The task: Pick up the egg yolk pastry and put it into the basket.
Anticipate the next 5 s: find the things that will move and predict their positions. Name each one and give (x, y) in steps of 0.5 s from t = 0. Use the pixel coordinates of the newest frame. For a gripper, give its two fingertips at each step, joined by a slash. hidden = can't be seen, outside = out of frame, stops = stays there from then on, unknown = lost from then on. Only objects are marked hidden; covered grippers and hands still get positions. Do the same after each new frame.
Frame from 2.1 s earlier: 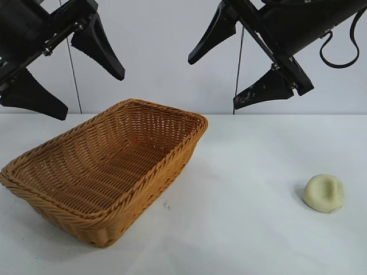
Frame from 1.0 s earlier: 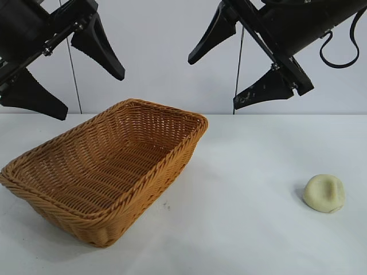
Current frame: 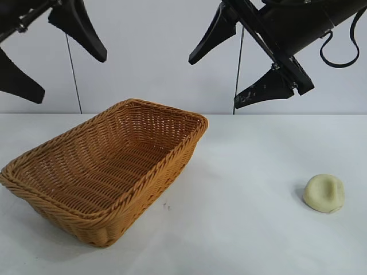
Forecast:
brown wicker basket: (104, 171) (104, 171) (104, 171) (104, 171) (104, 171) (105, 171) (115, 171) (138, 165) (155, 162) (154, 168) (150, 175)
left gripper: (104, 60)/(41, 100) (83, 89)/(25, 125) (62, 118)/(9, 149) (50, 143)/(0, 174) (61, 164)/(1, 207) (72, 191)/(14, 247) (49, 200)/(43, 218) (64, 183)/(54, 192) (74, 169)/(61, 169) (75, 165)/(58, 161) (80, 166)/(59, 162)

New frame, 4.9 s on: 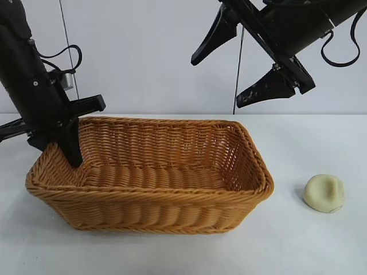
left gripper: (77, 166)/(60, 162) (88, 166)/(55, 164) (98, 148)/(42, 156) (86, 114)/(27, 125) (55, 98)/(5, 103) (17, 100)/(0, 104) outside outside outside outside outside
right gripper: (193, 63)/(237, 104) (193, 63)/(237, 104) (193, 63)/(237, 104) (193, 63)/(237, 104) (193, 63)/(237, 104) (193, 63)/(237, 104) (193, 63)/(237, 104) (193, 63)/(237, 104) (192, 64)/(237, 105) (193, 66)/(238, 107) (206, 82)/(254, 115)

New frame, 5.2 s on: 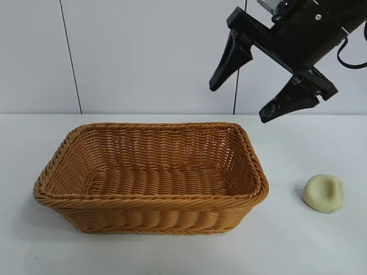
pale yellow egg yolk pastry: (324, 194) (324, 194) (324, 194) (328, 185) (334, 175) (344, 116) (341, 84) (264, 103) (187, 122) (166, 160) (164, 175)
right gripper: (212, 89)/(262, 119) (277, 130)/(335, 138) (305, 168)/(363, 170) (315, 179)/(356, 177) (326, 176)/(346, 171) (333, 118)/(354, 112) (330, 86)/(350, 80) (254, 105)/(274, 98) (178, 124)/(197, 116) (158, 163)/(175, 154) (138, 158)/(188, 146)

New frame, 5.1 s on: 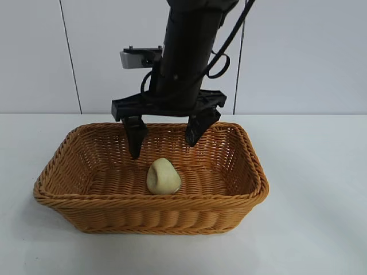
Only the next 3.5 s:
right gripper: (135, 158)/(190, 144) (173, 112)/(226, 101) (244, 85)/(297, 79) (292, 84)/(347, 84) outside outside outside outside

